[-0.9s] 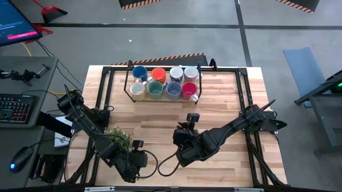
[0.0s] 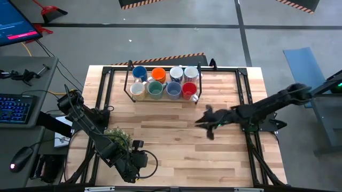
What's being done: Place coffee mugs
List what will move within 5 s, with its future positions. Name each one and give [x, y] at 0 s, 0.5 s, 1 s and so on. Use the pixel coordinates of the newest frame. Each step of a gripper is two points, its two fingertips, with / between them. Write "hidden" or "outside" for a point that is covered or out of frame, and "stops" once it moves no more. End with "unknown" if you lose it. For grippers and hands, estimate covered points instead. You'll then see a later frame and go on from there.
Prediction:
robot's left gripper: [146, 162]/[145, 166] [146, 162]/[145, 166] [146, 162]/[145, 166] [146, 162]/[145, 166] [146, 162]/[145, 166] [153, 158]/[152, 162] [179, 136]/[178, 141] [142, 94]/[142, 98] [129, 99]/[129, 102] [132, 102]/[132, 105] [135, 107]/[135, 110]
robot's right gripper: [193, 127]/[193, 125] [209, 120]/[208, 118] [214, 120]/[213, 118] stops

